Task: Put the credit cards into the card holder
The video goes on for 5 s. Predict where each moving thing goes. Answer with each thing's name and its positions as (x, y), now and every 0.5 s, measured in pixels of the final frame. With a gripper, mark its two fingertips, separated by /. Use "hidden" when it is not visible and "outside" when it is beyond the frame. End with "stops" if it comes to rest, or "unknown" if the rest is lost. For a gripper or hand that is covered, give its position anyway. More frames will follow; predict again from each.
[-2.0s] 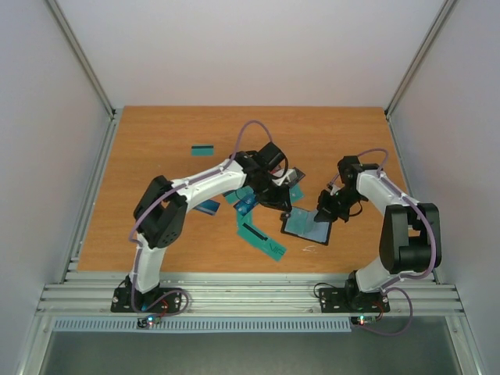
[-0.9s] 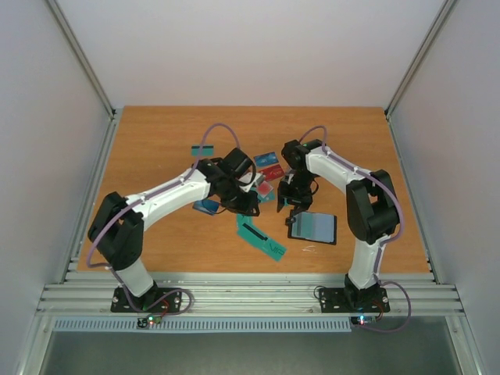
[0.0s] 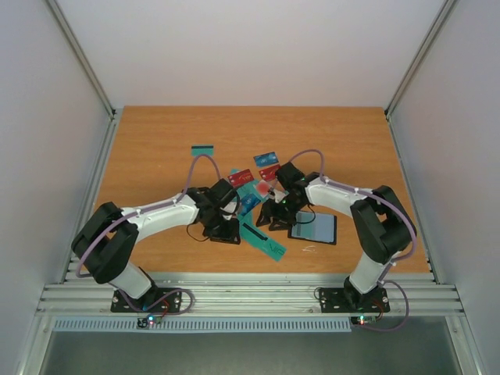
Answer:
teal card with black stripe: (252, 234) (252, 236) (249, 246) (248, 249) (248, 249) (248, 249) (250, 256) (256, 263) (262, 268) stops
robot's left gripper: (231, 241)/(239, 243) (227, 244)/(235, 245) (223, 246)/(231, 245) (223, 247)/(230, 247) (222, 245)/(229, 245) (219, 248)/(225, 248) (219, 247)/(225, 248) (221, 249)/(228, 249) (237, 257)/(244, 258) (246, 262)/(252, 263) (251, 267)/(256, 269)
robot's right gripper: (258, 228)/(268, 227) (246, 228)/(255, 226) (240, 238)/(248, 236) (240, 244)/(249, 241) (238, 244)/(247, 240) (240, 243)/(249, 239) (240, 250)/(249, 246) (245, 260)/(254, 255) (256, 265)/(265, 259) (271, 273)/(282, 272) (259, 277)/(270, 278)

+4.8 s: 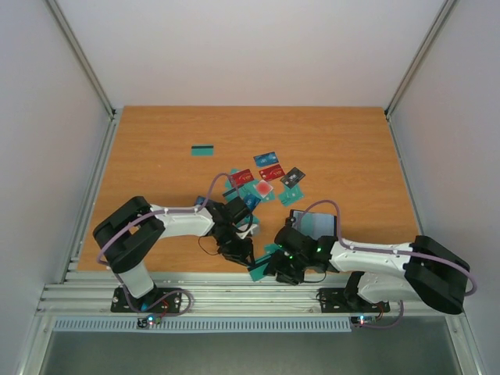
teal card with black stripe: (262, 268) (266, 269) (268, 264) (272, 252) (274, 231) (262, 198) (256, 194) (256, 192) (255, 191) (255, 195) (280, 192)
teal card with black stripe: hidden hidden (267, 260) (270, 251) (271, 229) (258, 196) (252, 192) (251, 187) (248, 182) (240, 185) (245, 209)
robot's left gripper: (249, 265)/(254, 266) (253, 269)/(258, 270) (258, 271)/(263, 271) (256, 268)/(261, 268) (243, 219)/(250, 218) (242, 197)/(245, 195) (244, 188)/(244, 187) (244, 186)/(244, 186) (240, 182)/(240, 182) (230, 176)/(231, 175) (222, 188)/(235, 184)
robot's right gripper: (265, 277)/(277, 277) (259, 276)/(270, 278) (267, 275)/(270, 276) (269, 270)/(269, 270) (273, 244)/(273, 244) (260, 210)/(260, 210) (258, 208)/(258, 208) (257, 206)/(257, 206) (257, 203)/(258, 202) (258, 204)/(258, 204) (282, 202)/(282, 202)

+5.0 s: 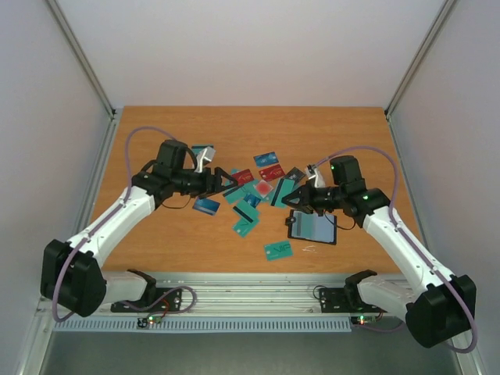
teal card with black stripe: (283, 192) (281, 179) (281, 177) (291, 187) (300, 205) (302, 222) (300, 226) (299, 227) (294, 220) stops
robot's left gripper: (225, 187)/(237, 183) (255, 172)/(257, 168) (273, 173)/(273, 172) (283, 180)/(283, 180) (298, 206)/(298, 206) (300, 219)/(300, 219) (298, 223)/(298, 223) (298, 223)/(298, 223) (291, 216)/(291, 216) stops
robot's right gripper: (283, 201)/(283, 201) (284, 188)/(284, 188) (284, 186)/(284, 186) (298, 181)/(301, 180) (334, 206)/(344, 210) (336, 230)/(347, 236) (338, 231)/(346, 235) (337, 232)/(344, 235) (328, 231)/(334, 234) (327, 226)/(336, 229) (321, 227)/(328, 230)

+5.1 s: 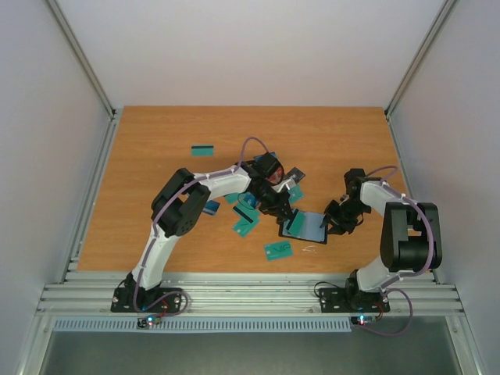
teal card with black stripe: (296, 223) (297, 223) (298, 223) (300, 222) (303, 222) (305, 222) (306, 223) (306, 223) (303, 225) stops
robot's left gripper: (293, 219)/(293, 219) (295, 219)/(295, 219) (297, 218)/(297, 218) (299, 218)/(299, 218) (300, 218)/(300, 218) (302, 219)/(302, 219) (302, 220)/(302, 220) (301, 222)/(303, 222) (297, 221)/(308, 222) (293, 218)/(306, 220) (298, 218)/(310, 221)
robot's right gripper: (320, 228)/(327, 231) (320, 228)/(327, 231) (320, 228)/(326, 231) (322, 228)/(330, 232) (332, 236)/(335, 237) (324, 238)/(327, 239) (318, 240)/(320, 241) (319, 236)/(322, 237) (323, 235)/(325, 236) (321, 232)/(324, 232) (319, 230)/(321, 230)

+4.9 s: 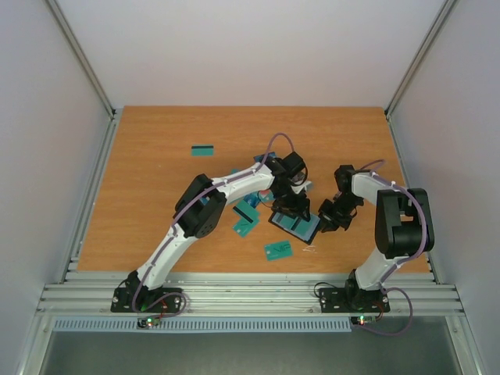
teal card with black stripe: (301, 224) (307, 226) (309, 227) (309, 227) (310, 226) (310, 226) (310, 226) (301, 227) (293, 226) stops
robot's left gripper: (297, 218)/(309, 221) (299, 222)/(311, 224) (295, 222)/(304, 222) (299, 220)/(299, 220) (300, 226)/(300, 226) (301, 227)/(301, 227) (301, 227)/(301, 227) (300, 227)/(300, 227) (279, 211)/(279, 211) (260, 230)/(260, 230) (269, 236)/(270, 237)
robot's right gripper: (319, 230)/(321, 231) (319, 225)/(322, 225) (319, 214)/(325, 216) (309, 216)/(317, 219) (310, 218)/(318, 222) (309, 222)/(317, 226) (308, 223)/(315, 226) (302, 225)/(309, 228) (283, 216)/(291, 218) (281, 214)/(290, 215) (294, 253)/(307, 257)

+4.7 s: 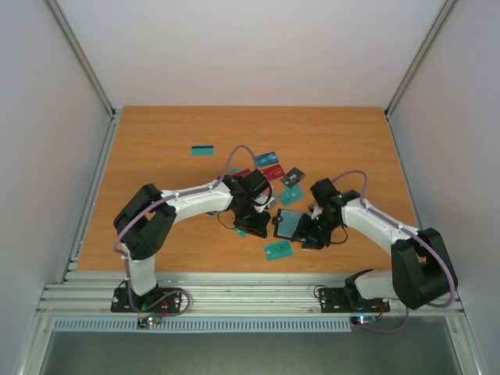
teal VIP card: (278, 250) (279, 253) (279, 256) (278, 261) (279, 265) (279, 266) (277, 265) (275, 268) (271, 288) stops
robot's left gripper: (265, 236)/(265, 236) (271, 240)/(272, 240) (278, 248)/(279, 248) (279, 252)/(280, 252) (276, 256)/(277, 256) (276, 258)/(277, 258) (277, 258)/(277, 259) (278, 258)/(279, 258) (273, 229)/(274, 229) (261, 258)/(262, 259) (252, 269)/(253, 269)
robot's right gripper: (291, 242)/(301, 244) (294, 259)/(309, 265) (286, 263)/(304, 272) (280, 268)/(299, 276) (279, 269)/(294, 276) (281, 271)/(290, 276) (284, 268)/(291, 270) (284, 256)/(284, 256) (278, 238)/(281, 238) (266, 270)/(279, 268) (265, 284)/(277, 280)

